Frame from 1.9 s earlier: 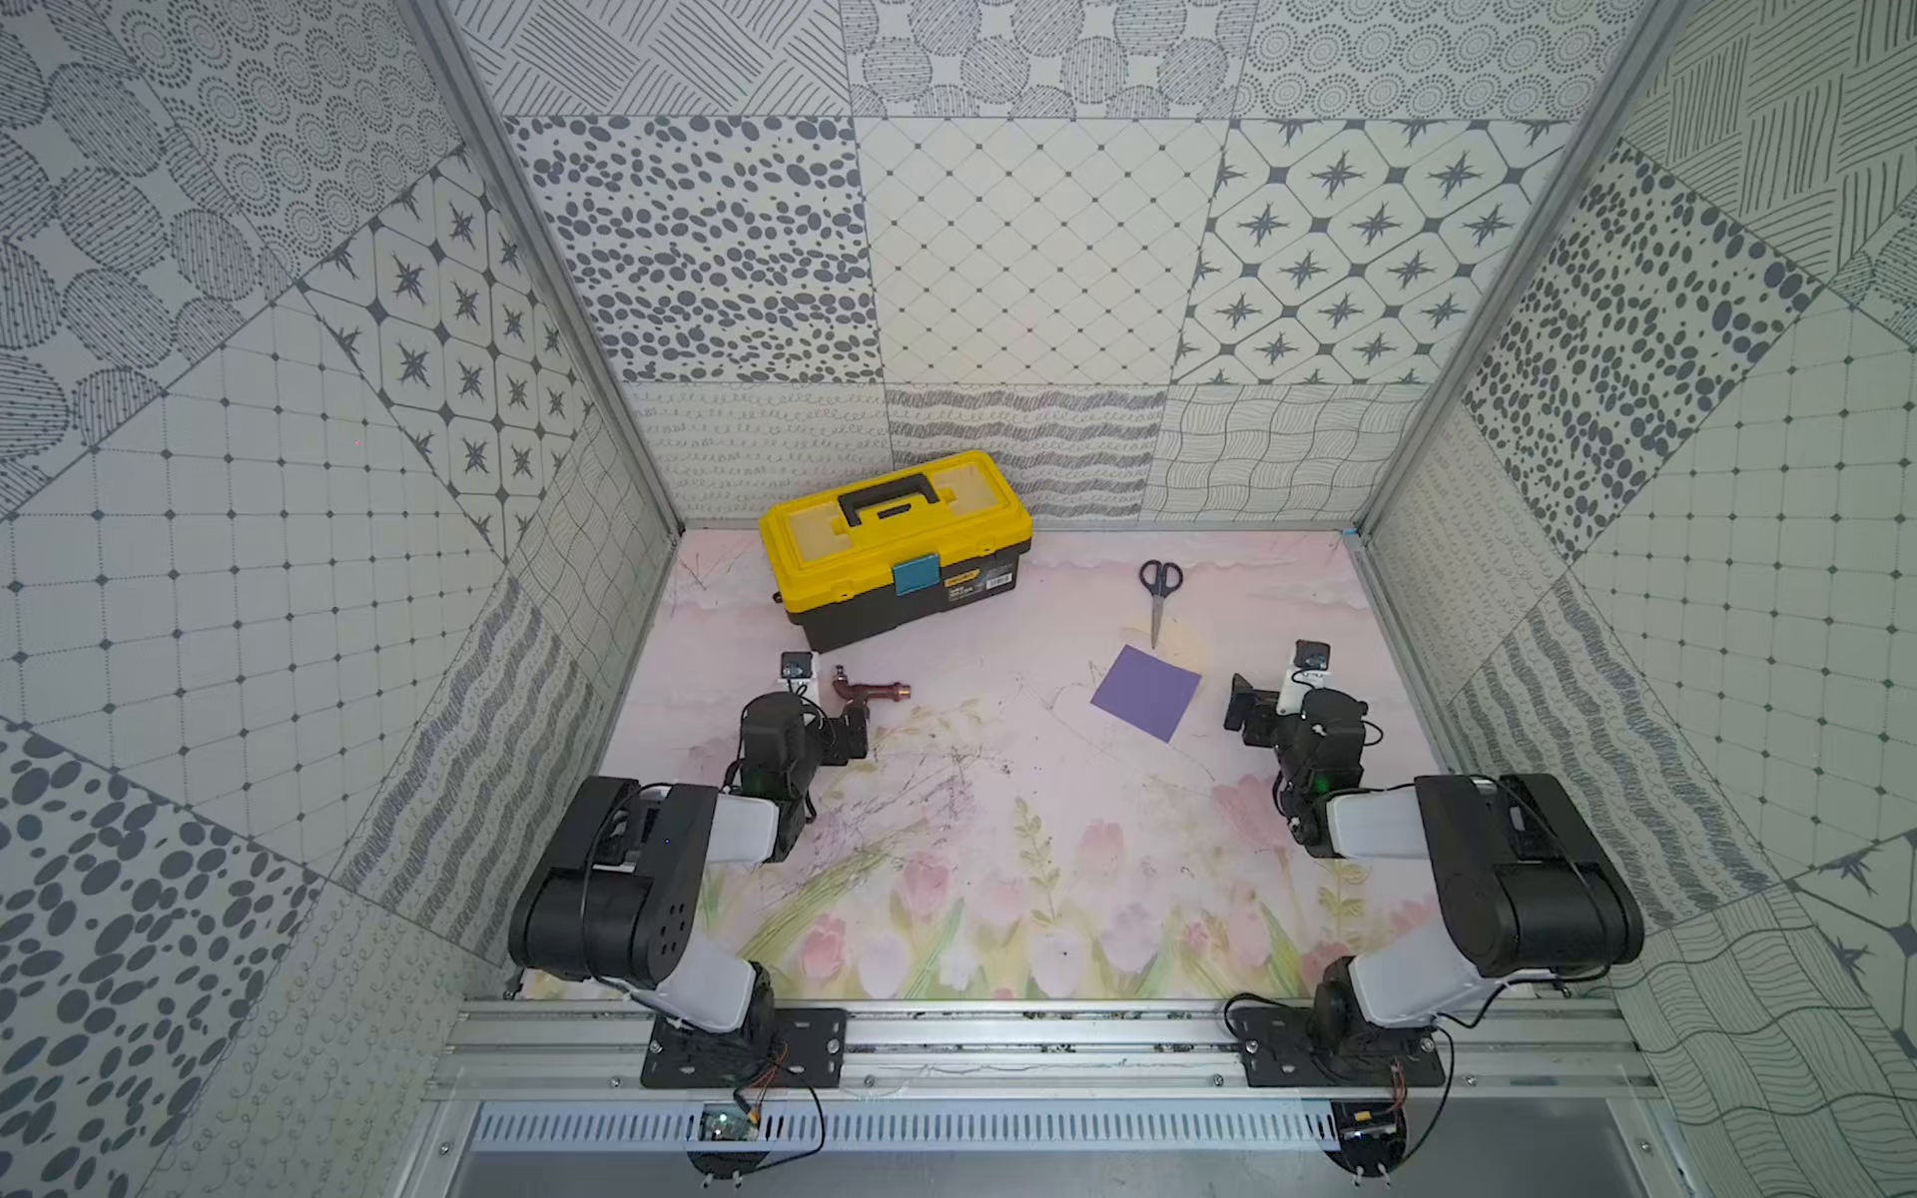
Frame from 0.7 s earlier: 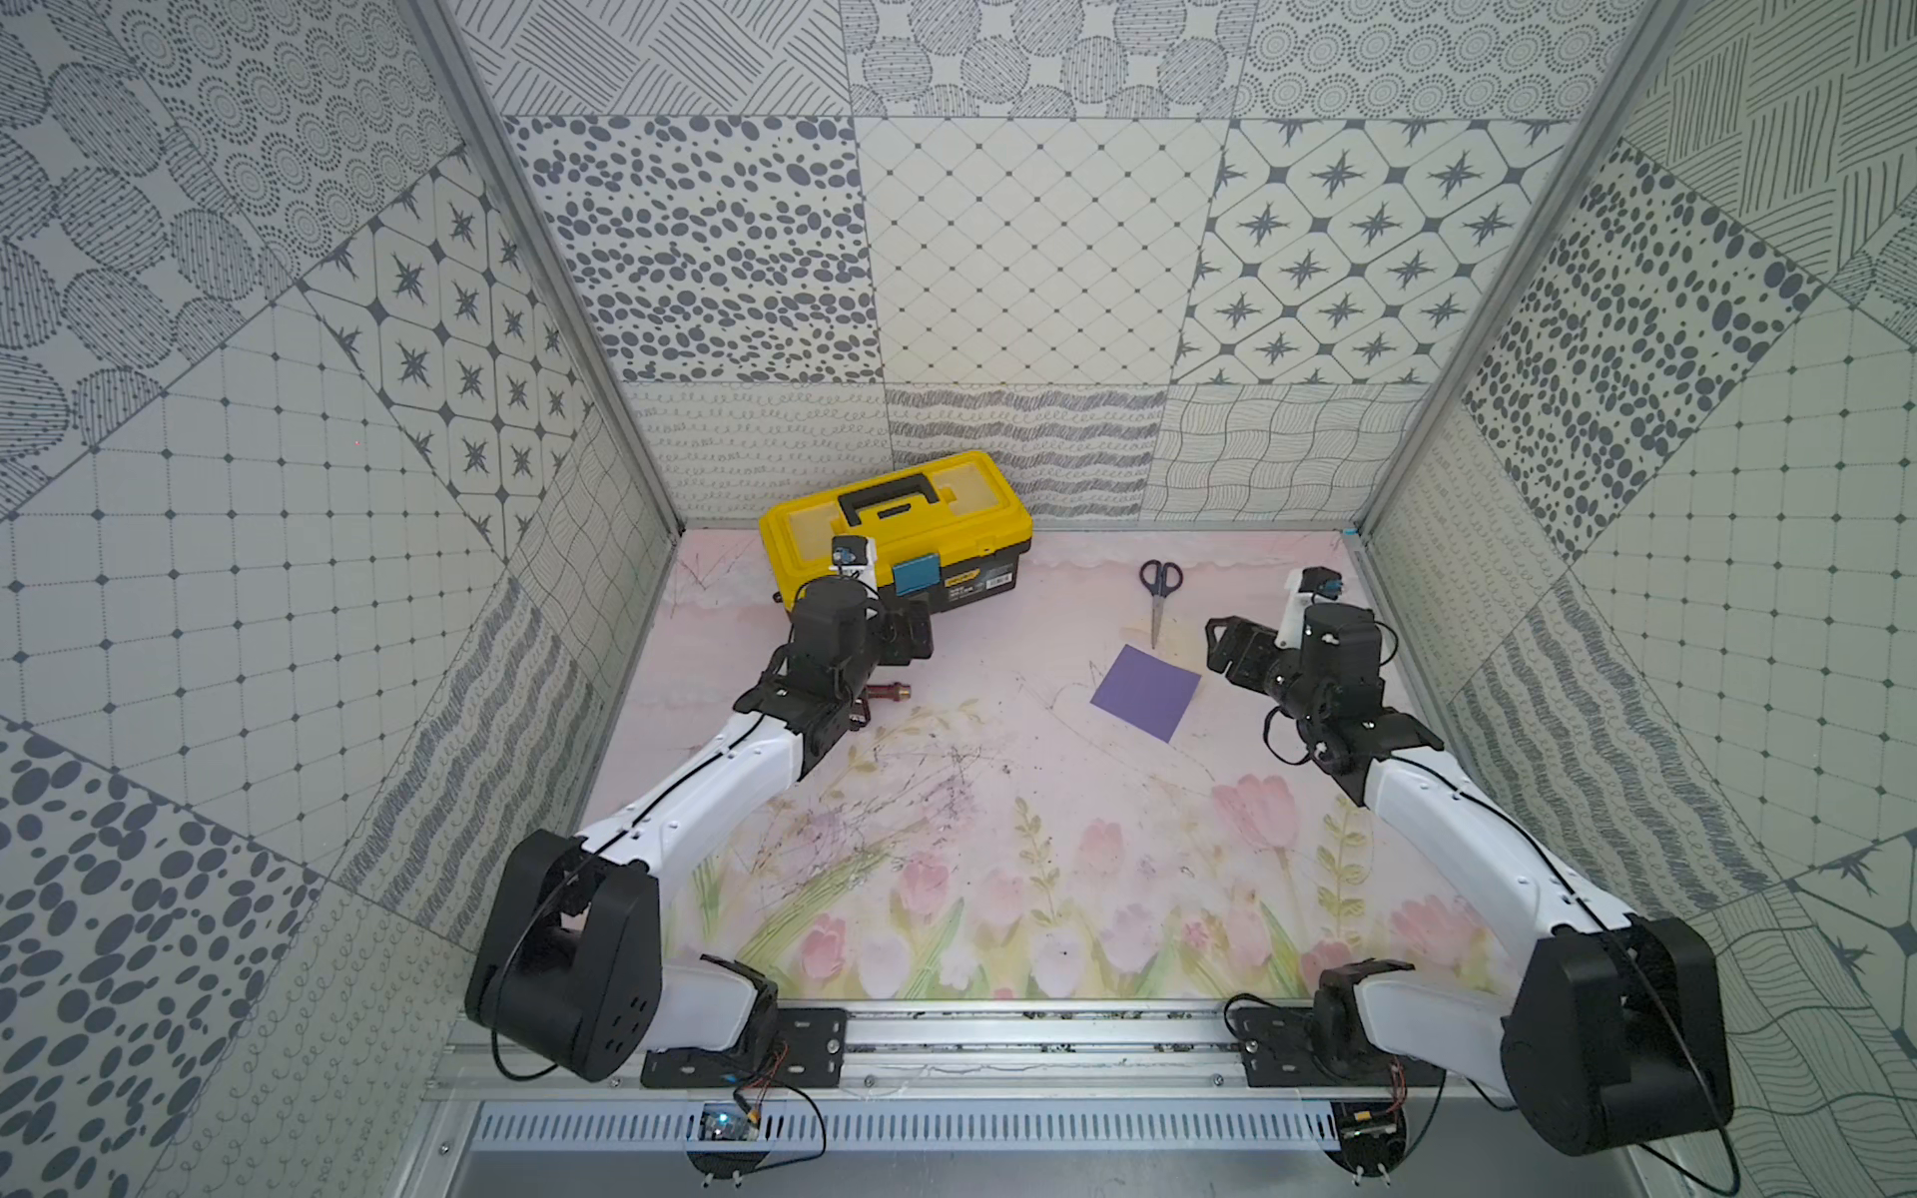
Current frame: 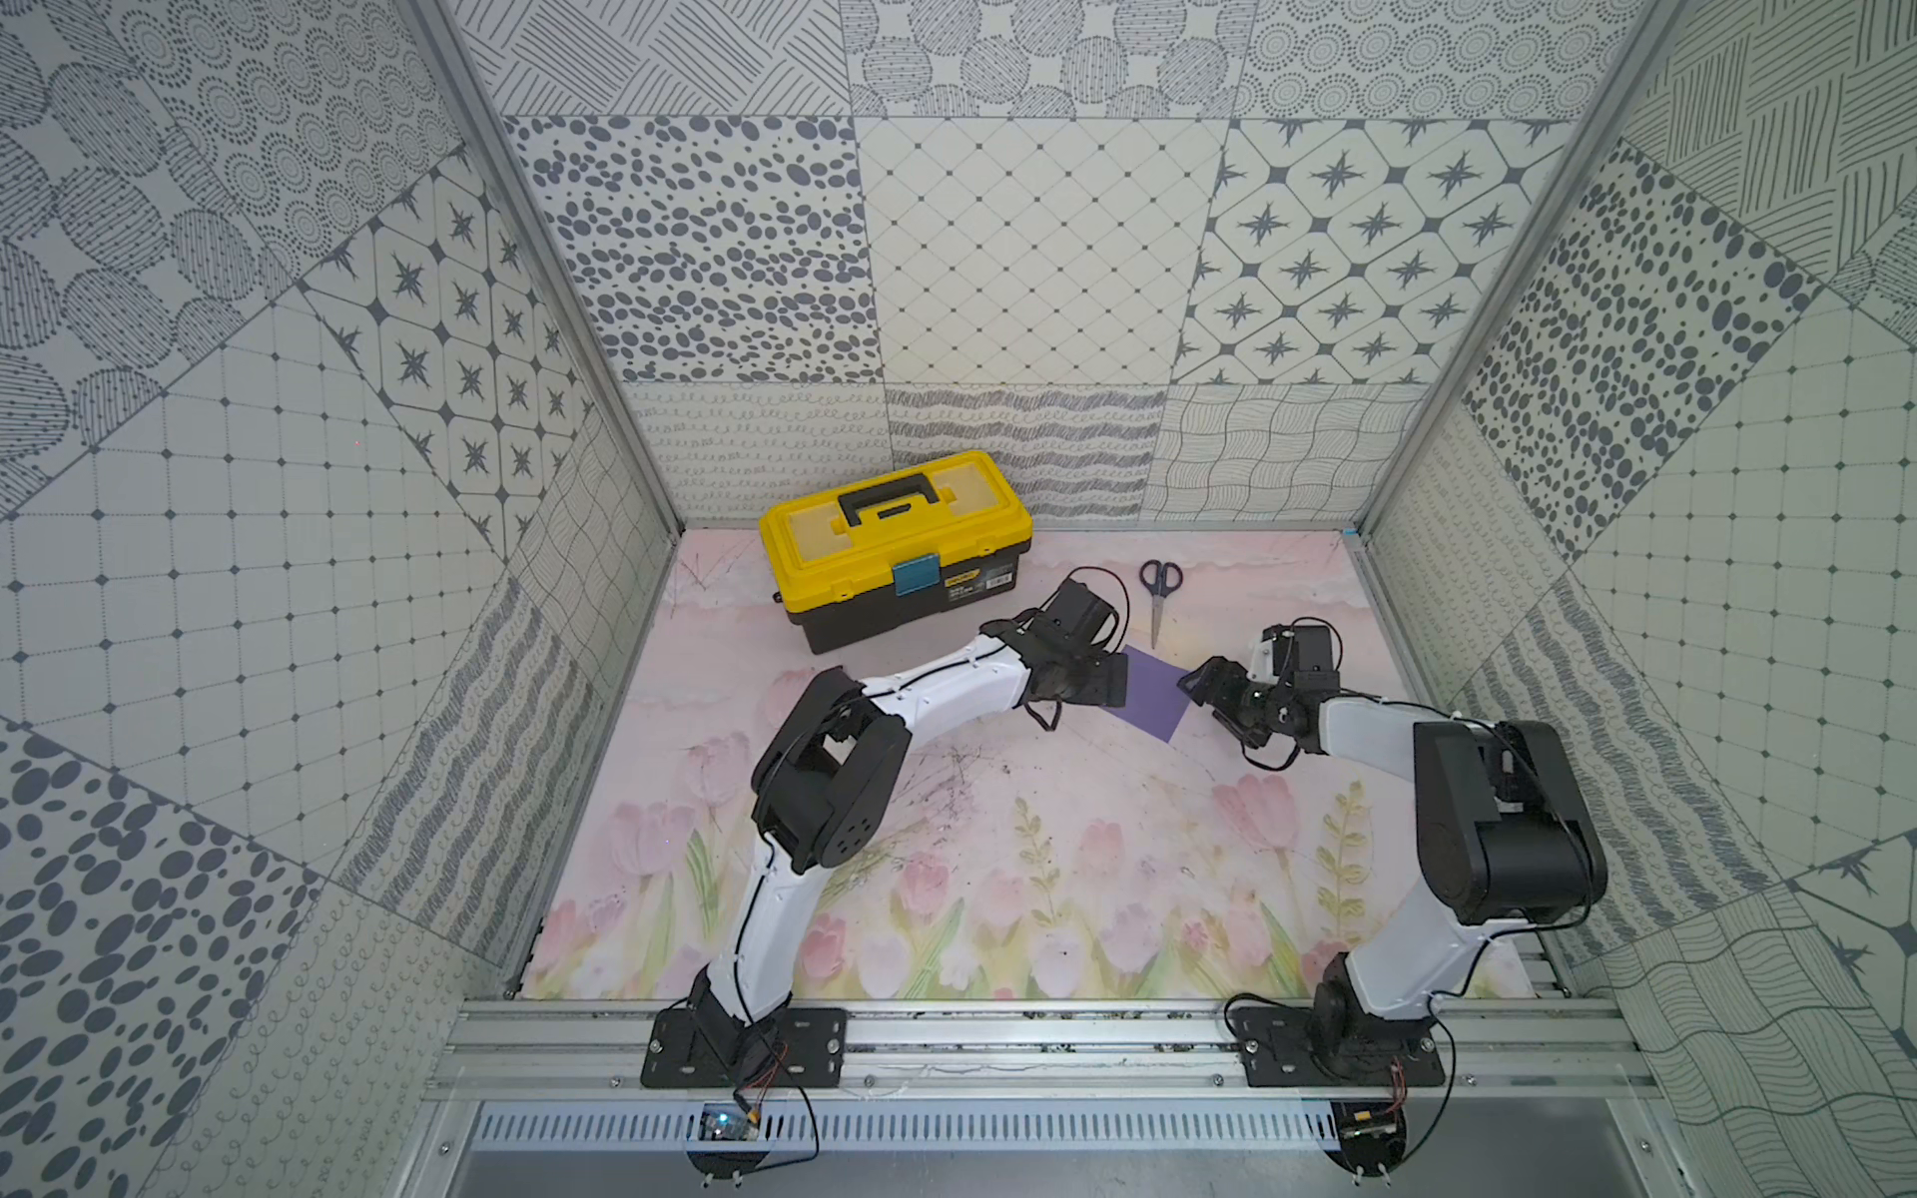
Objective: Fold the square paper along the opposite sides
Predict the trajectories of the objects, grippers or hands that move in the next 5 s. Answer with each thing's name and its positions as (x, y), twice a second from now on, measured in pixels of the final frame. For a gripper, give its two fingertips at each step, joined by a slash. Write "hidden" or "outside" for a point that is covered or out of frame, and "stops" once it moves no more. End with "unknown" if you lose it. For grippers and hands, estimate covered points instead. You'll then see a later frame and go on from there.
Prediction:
purple square paper: (1144, 692) (1144, 695) (1137, 697) (1163, 664) (1197, 622) (1163, 621) (1105, 623) (1093, 628) (1093, 626) stops
robot's left gripper: (1067, 682)/(1127, 686) (1084, 694)/(1143, 696) (1084, 692)/(1143, 695) (1084, 689)/(1142, 693) (1072, 610)/(1139, 640) (1018, 598)/(1037, 664) (1038, 602)/(1031, 681) (1052, 616)/(1049, 684) (1048, 589)/(1054, 633) (1050, 592)/(1056, 624) (1052, 597)/(1056, 616)
robot's right gripper: (1185, 682)/(1219, 711) (1179, 662)/(1200, 683) (1164, 675)/(1176, 686) (1166, 683)/(1167, 683) (1236, 590)/(1237, 590) (1224, 595)/(1225, 594) (1151, 595)/(1152, 593) (1150, 588)/(1151, 586) (1152, 590)/(1153, 589) stops

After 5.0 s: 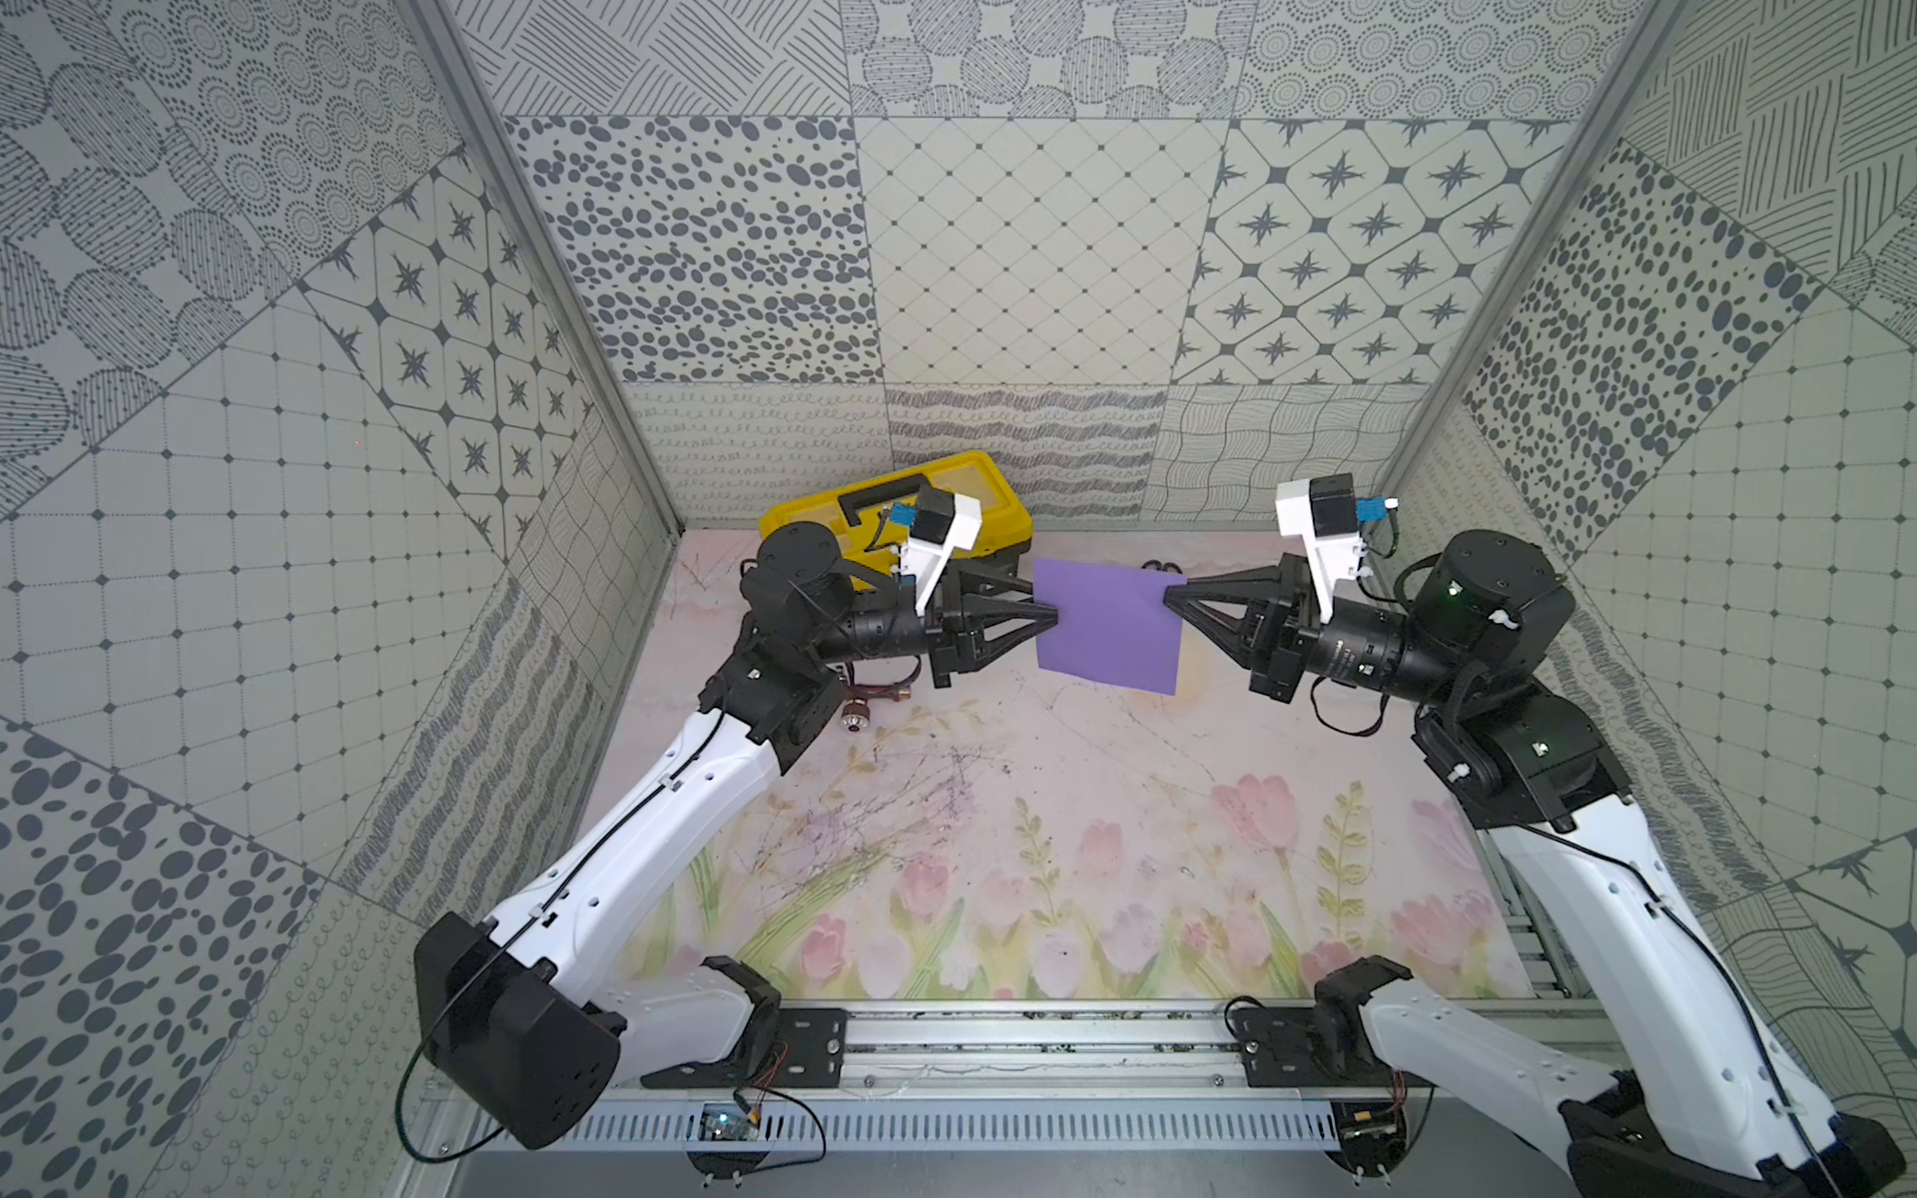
purple square paper: (1108, 623) (1102, 626) (1101, 616) (1098, 608) (1094, 604) (1073, 597) (1057, 603) (1054, 610) stops
robot's left gripper: (1052, 597)/(1056, 616) (1052, 596)/(1053, 602) (1053, 596)/(1053, 597) (1047, 592)/(1048, 593) (1047, 574)/(1047, 575) (1044, 563)/(1045, 564) (1044, 562)/(1045, 563) (1044, 576)/(1045, 577) stops
robot's right gripper: (1166, 593)/(1167, 591) (1163, 590)/(1163, 589) (1158, 598)/(1176, 564) (1172, 563)/(1212, 544) (1159, 595)/(1184, 567) (1119, 631)/(1137, 598) (1067, 634)/(1083, 601) (1059, 629)/(1072, 601) (1051, 632)/(1063, 606) stops

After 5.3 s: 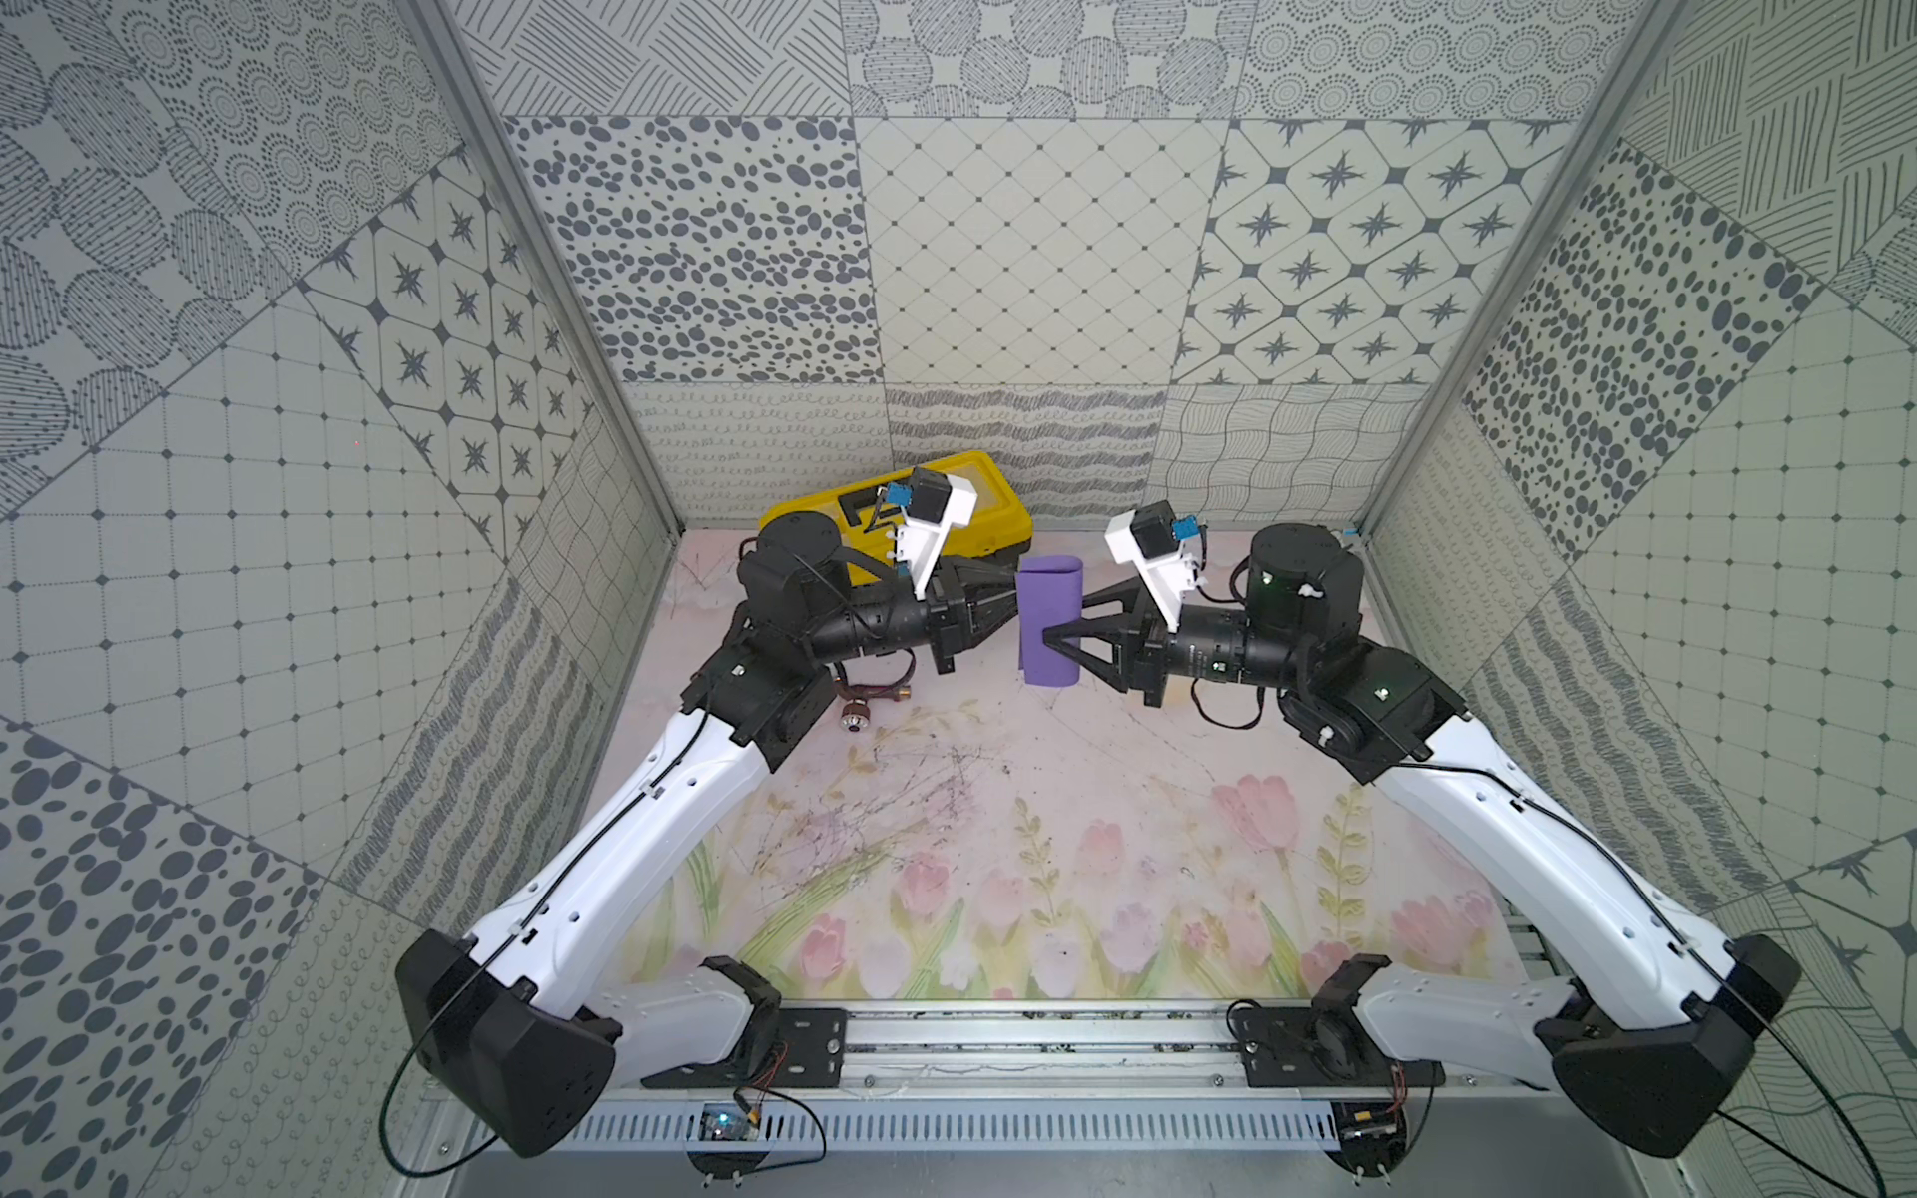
robot's left gripper: (1045, 587)/(1045, 588) (1045, 590)/(1045, 591) (1043, 589)/(1043, 590) (1043, 593)/(1044, 594) (1043, 593)/(1044, 594) (1043, 593)/(1044, 594) (1039, 589)/(1045, 600) (1023, 571)/(1041, 599) (944, 555)/(1000, 613) (977, 609)/(999, 701) (1008, 629)/(1013, 718)
robot's right gripper: (1044, 635)/(1054, 614) (1045, 634)/(1054, 615) (1044, 634)/(1052, 617) (1043, 636)/(1051, 618) (1043, 636)/(1051, 618) (1044, 634)/(1050, 620) (1039, 634)/(1045, 622) (1038, 635)/(1043, 623) (1046, 641)/(1051, 620) (1052, 669)/(1053, 641) (1046, 686)/(1040, 656)

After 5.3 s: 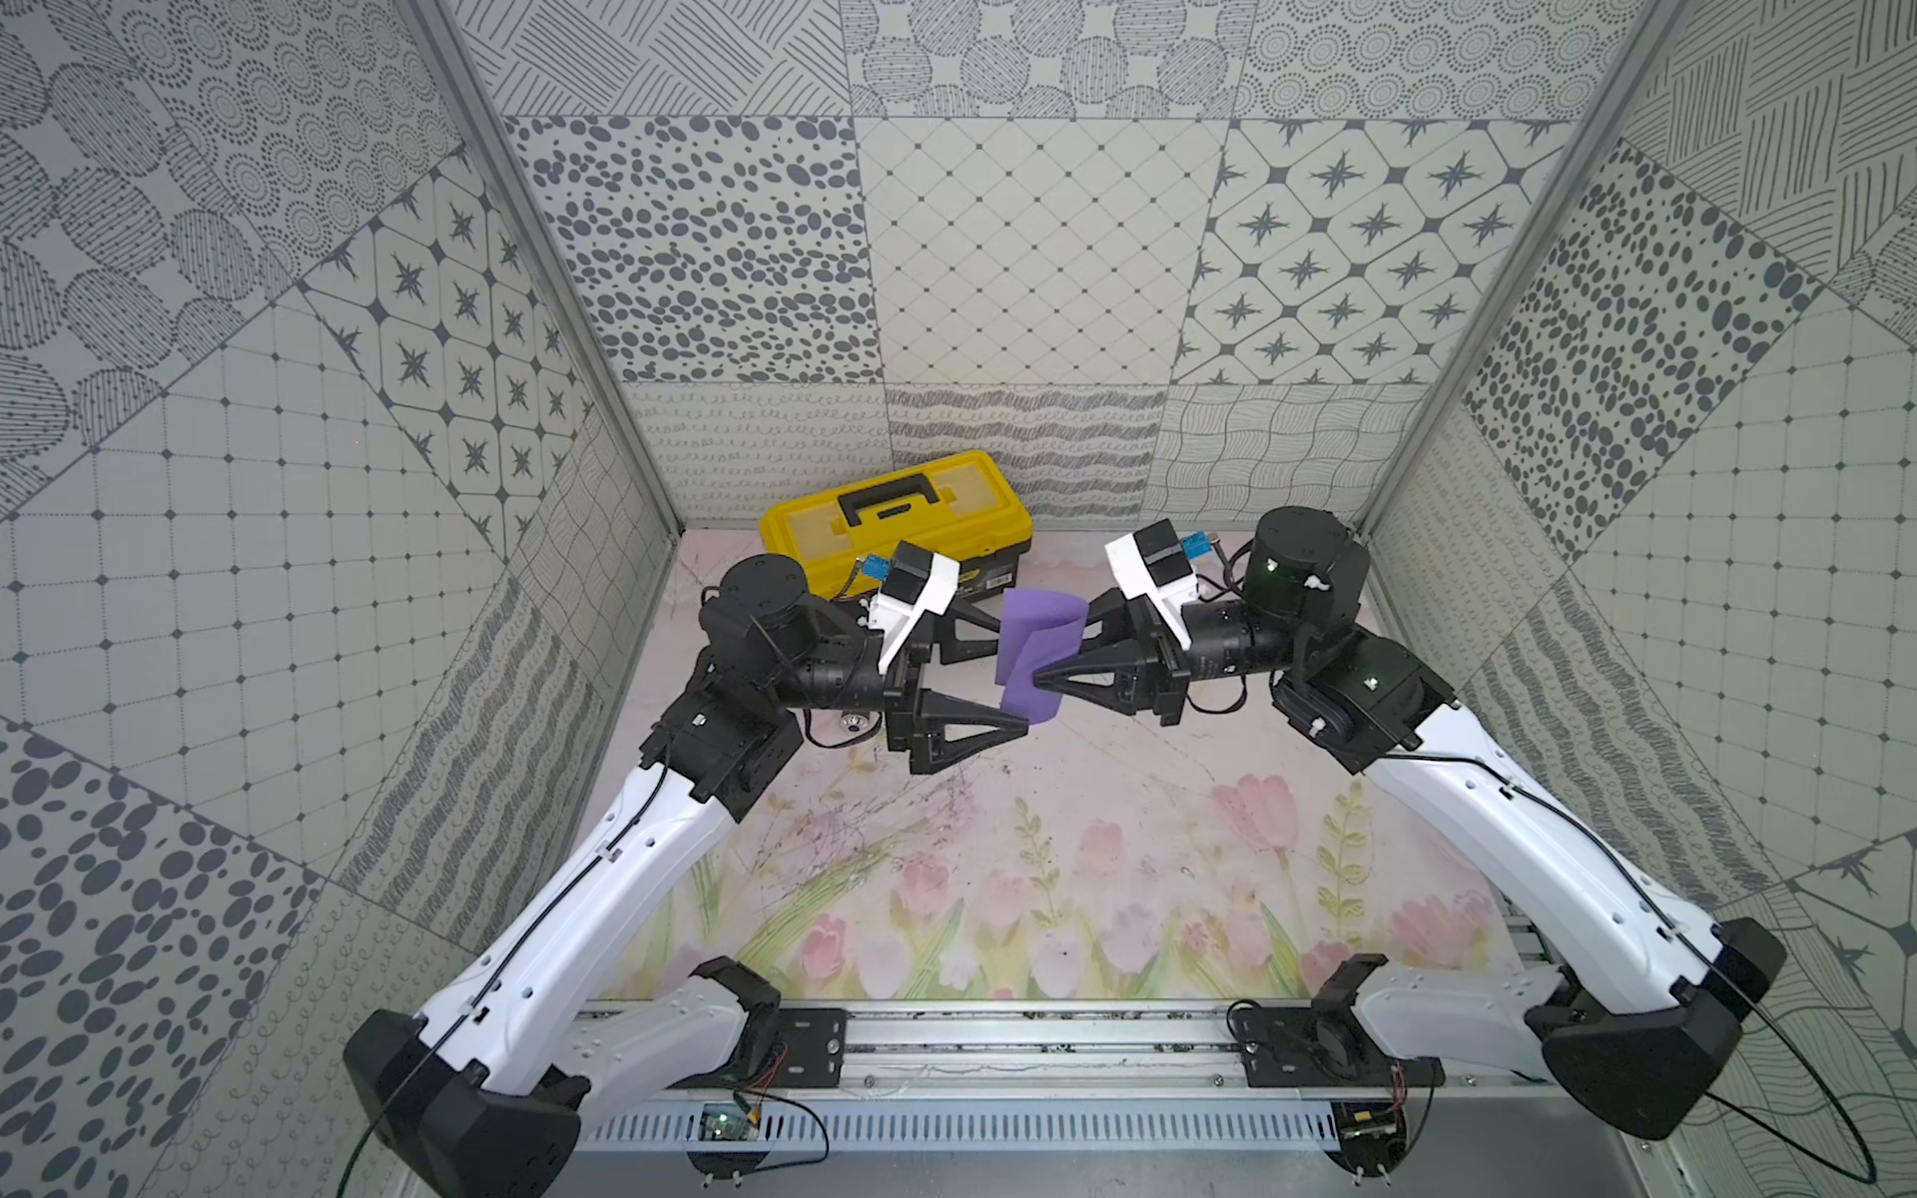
robot's left gripper: (1026, 641)/(1025, 724) (1038, 669)/(1034, 724) (1038, 678)/(1036, 718) (1037, 673)/(1037, 708) (1037, 670)/(1038, 697) stops

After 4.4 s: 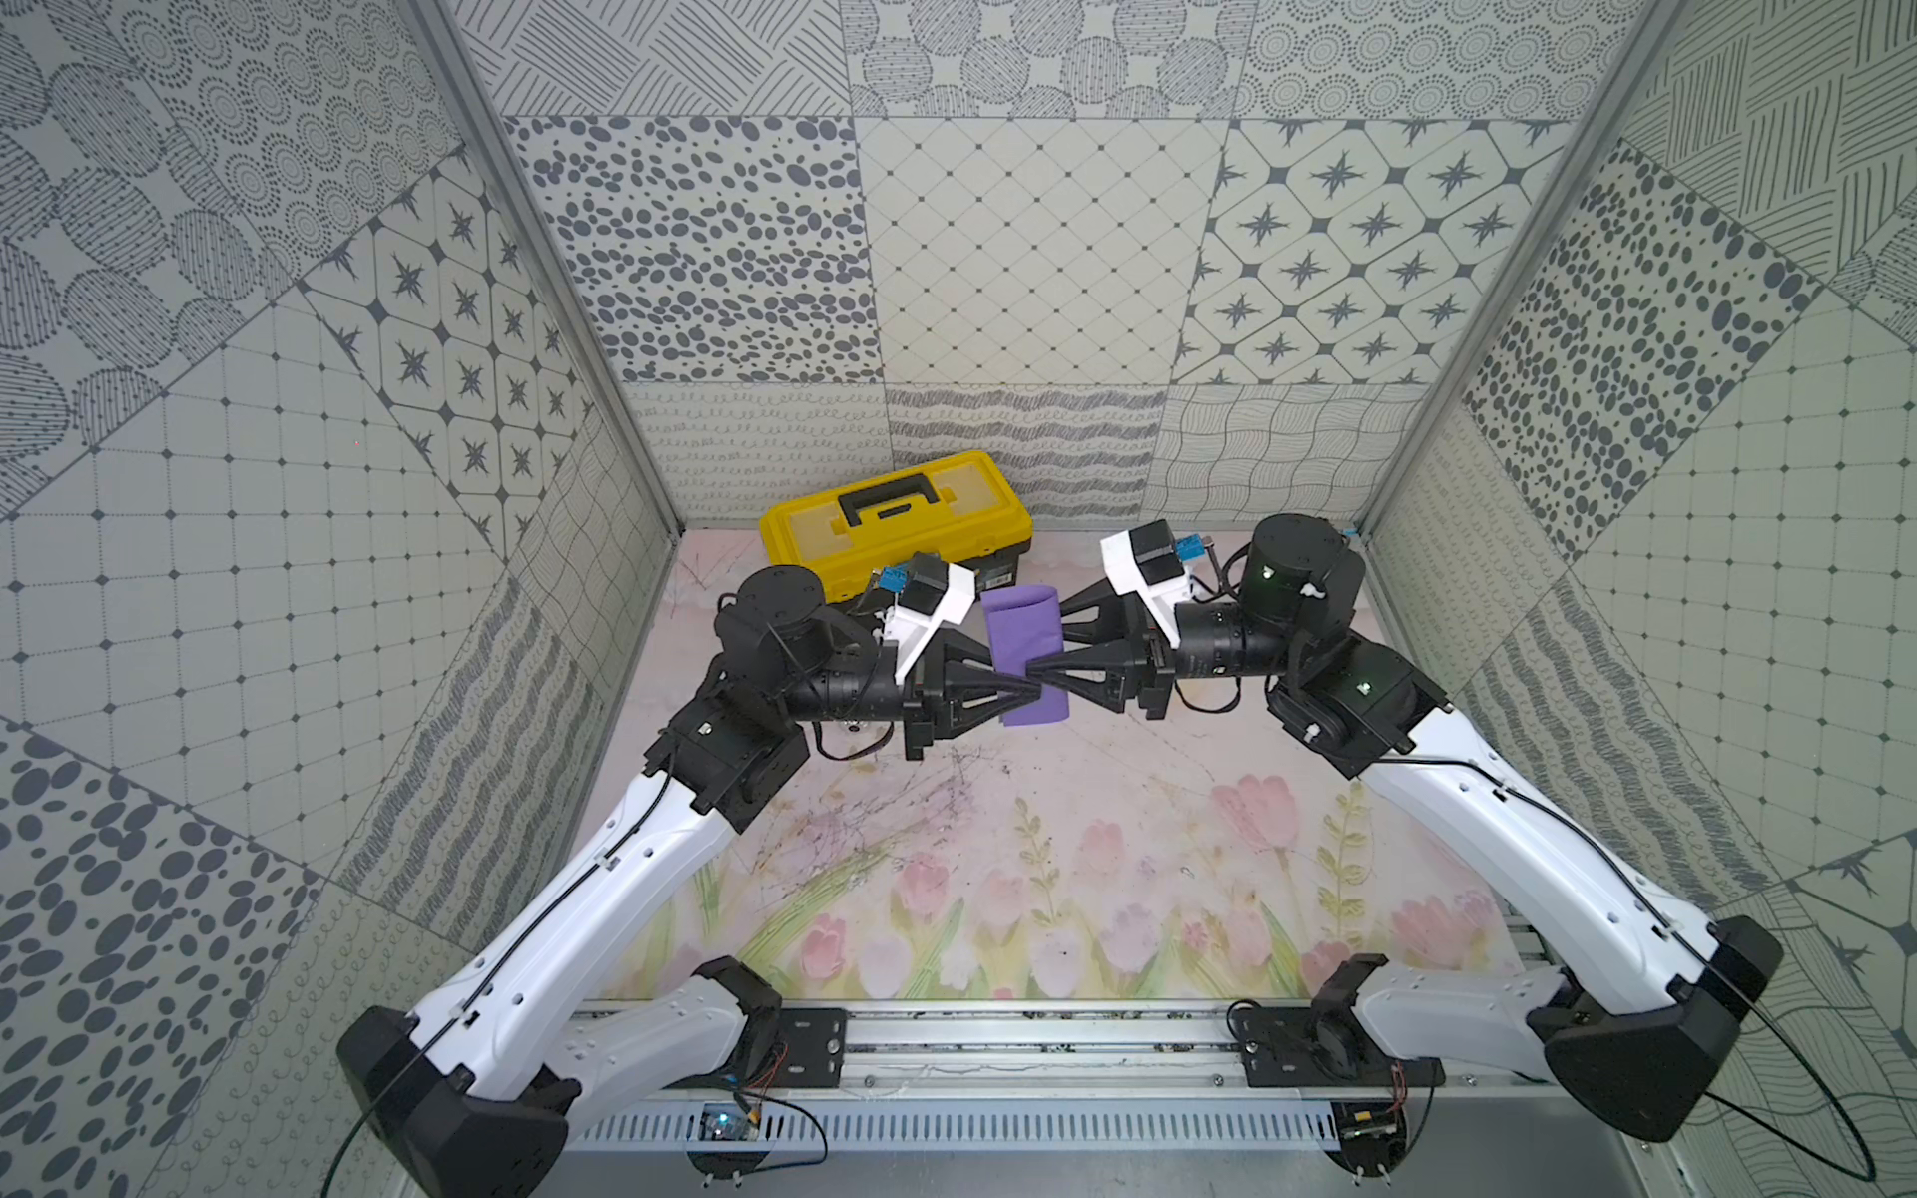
robot's right gripper: (1027, 669)/(1025, 628) (1027, 668)/(1025, 627) (1029, 677)/(1026, 622) (1029, 676)/(1028, 619) (1046, 617)/(1054, 581) (1030, 615)/(1041, 587) (1030, 606)/(1037, 589) (1029, 606)/(1037, 588) (1046, 649)/(1050, 607) (1039, 654)/(1042, 610) (1028, 655)/(1028, 631)

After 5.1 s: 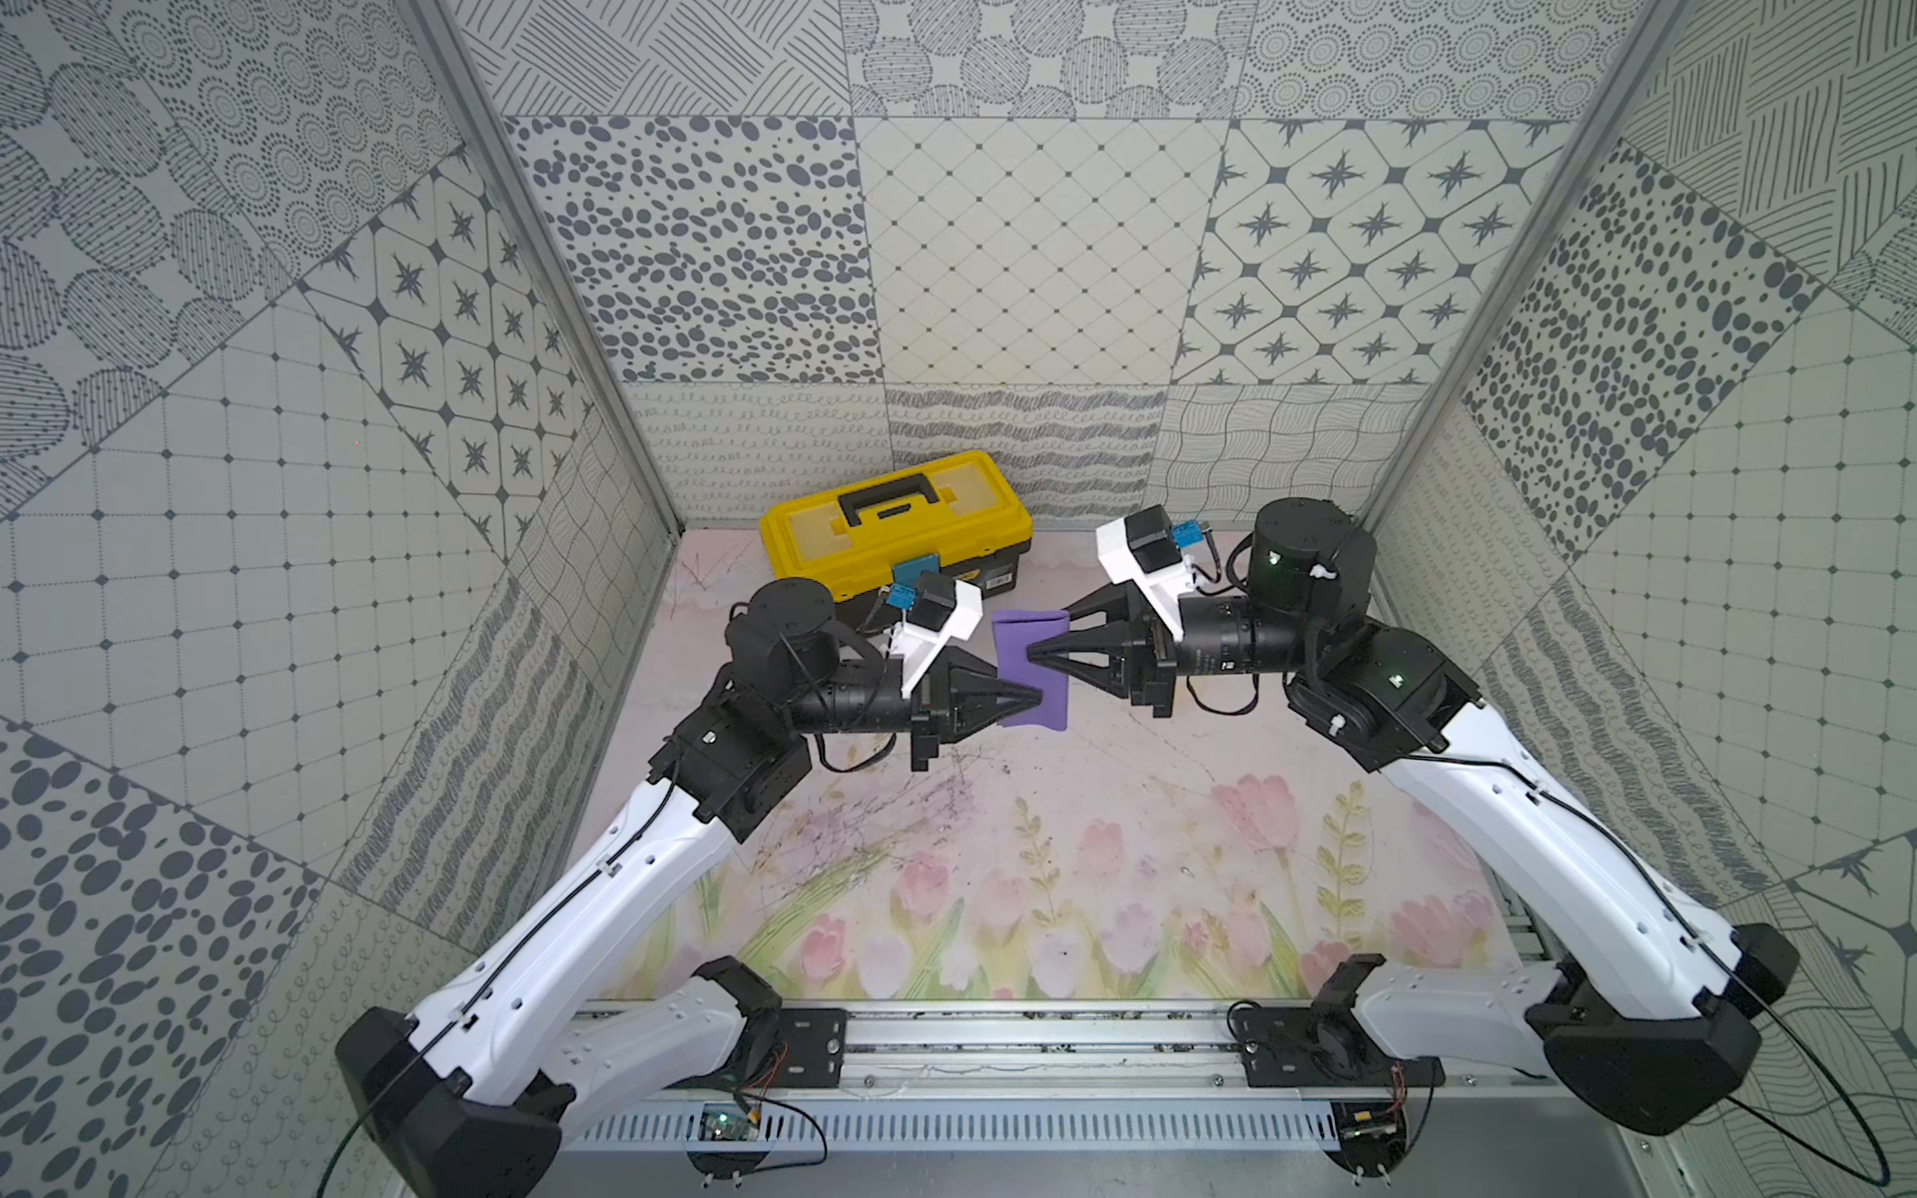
purple square paper: (1030, 668) (1033, 668) (1031, 669) (1033, 689) (1033, 701) (1033, 707) (1033, 707) (1033, 701) (1033, 693) stops
robot's right gripper: (1028, 653)/(1028, 634) (1029, 650)/(1029, 638) (1035, 663)/(1035, 627) (1053, 686)/(1045, 646) (1055, 688)/(1048, 660) (1051, 676)/(1048, 660) stops

